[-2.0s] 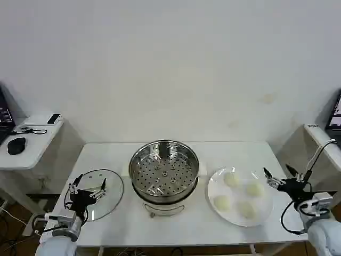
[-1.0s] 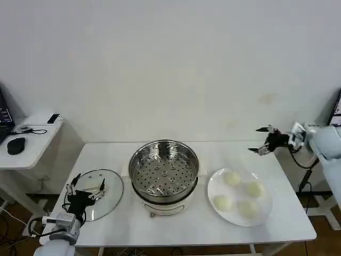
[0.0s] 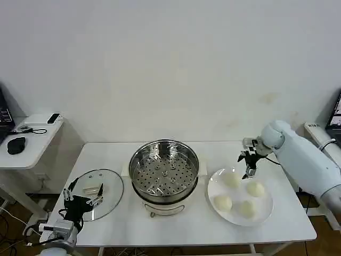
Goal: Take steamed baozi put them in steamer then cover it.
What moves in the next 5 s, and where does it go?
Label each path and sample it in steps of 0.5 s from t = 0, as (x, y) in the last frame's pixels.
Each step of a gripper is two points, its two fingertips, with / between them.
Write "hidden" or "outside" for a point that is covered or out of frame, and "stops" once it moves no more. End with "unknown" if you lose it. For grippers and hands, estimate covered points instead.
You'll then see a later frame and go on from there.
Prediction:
white baozi: (232, 179) (231, 179) (230, 179) (230, 179) (233, 175) (223, 154) (193, 136) (171, 135) (162, 144) (160, 152) (161, 154)
robot's left gripper: (82, 176)/(103, 181) (82, 177)/(103, 182) (82, 179)/(103, 183) (82, 179)/(103, 184) (84, 179)/(104, 184) (84, 181)/(104, 186) (81, 184)/(102, 189) (83, 187)/(103, 192) stops
robot's right gripper: (239, 180)/(236, 165) (236, 185)/(233, 171) (231, 188)/(228, 174) (230, 187)/(228, 176) (232, 184)/(230, 173) (222, 161)/(220, 150) (189, 142)/(184, 130) (173, 145)/(162, 136) (167, 152)/(154, 148) (167, 159)/(154, 156) (169, 163)/(152, 159)

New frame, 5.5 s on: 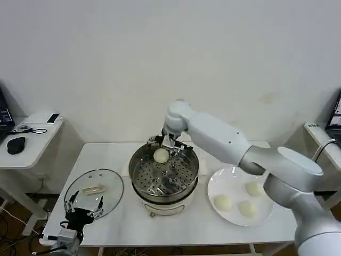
white baozi: (223, 203) (223, 203) (223, 203) (223, 203) (223, 203) (223, 203) (223, 203) (223, 203) (223, 202) (223, 202) (224, 185)
robot's left gripper: (83, 189)/(104, 194) (86, 187)/(106, 192) (88, 186)/(109, 191) (90, 184)/(110, 189) stops
robot's right gripper: (167, 158)/(151, 152) (171, 142)/(158, 129) (200, 143)/(196, 126) (217, 169)/(215, 153) (219, 189)/(216, 174) (221, 205)/(217, 189) (224, 210)/(219, 195) (224, 214)/(219, 198) (223, 213)/(219, 199) (223, 213)/(219, 200) (226, 203)/(223, 191)

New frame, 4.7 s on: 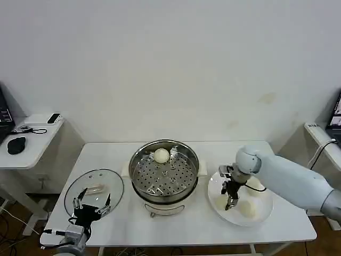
white baozi: (223, 202) (225, 173) (213, 154) (179, 147) (156, 149) (149, 163) (145, 170) stops
robot's right gripper: (223, 211)/(220, 199) (229, 192)/(225, 179) (215, 149)/(211, 136) (175, 143)/(172, 130) (150, 163)/(147, 150) (145, 177)/(141, 164) (144, 182)/(141, 168) (144, 180)/(141, 164) (166, 171)/(161, 155) (213, 175)/(206, 159) (237, 196)/(230, 180)

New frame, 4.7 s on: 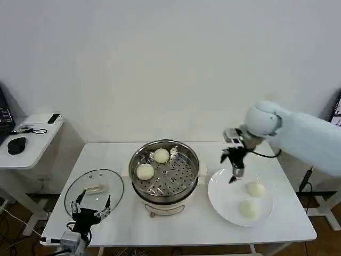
white baozi: (247, 209) (247, 209) (247, 209) (247, 209) (247, 209) (247, 209) (248, 209) (247, 203) (238, 181) (205, 158) (178, 157)
robot's right gripper: (227, 185)/(220, 168) (240, 202)/(233, 186) (247, 213)/(240, 197) (250, 217)/(243, 201) (249, 219)/(242, 203) (251, 219)/(243, 204) (249, 218)/(243, 206) (251, 217)/(245, 205) (240, 189)/(235, 177) (204, 161)/(199, 149) (174, 165)/(166, 153)

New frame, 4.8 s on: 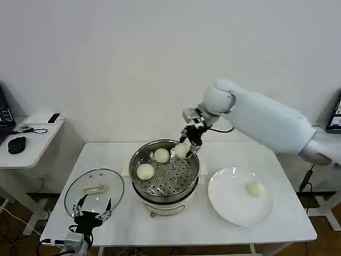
white baozi: (182, 150) (171, 166) (162, 181) (161, 187) stops
robot's right gripper: (183, 160)/(176, 148) (172, 171)/(160, 162) (169, 189)/(155, 185) (169, 192)/(154, 189) (170, 192)/(151, 189) (168, 186)/(149, 182) (186, 165)/(170, 153) (227, 163)/(219, 146) (246, 177)/(241, 161) (252, 191)/(247, 176) (254, 198)/(249, 183)

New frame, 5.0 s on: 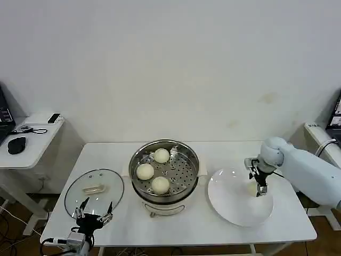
white baozi: (256, 189) (256, 189) (256, 189) (251, 180) (246, 169) (212, 143) (195, 151) (179, 158) (176, 163) (178, 166) (178, 169)
robot's left gripper: (92, 196)/(112, 200) (93, 197)/(113, 200) (93, 196)/(113, 200) (94, 196)/(114, 199) (94, 192)/(114, 196) (91, 187)/(111, 191) (89, 186)/(110, 190) (88, 185)/(108, 189) (87, 183)/(107, 187) (91, 183)/(111, 187) (85, 181)/(106, 184)
robot's right gripper: (254, 198)/(249, 183) (257, 200)/(252, 185) (256, 198)/(252, 186) (256, 195)/(252, 183) (244, 178)/(242, 165) (209, 152)/(207, 139) (185, 156)/(183, 143) (175, 169)/(173, 156) (178, 173)/(175, 161) (179, 176)/(175, 160) (177, 170)/(174, 155)

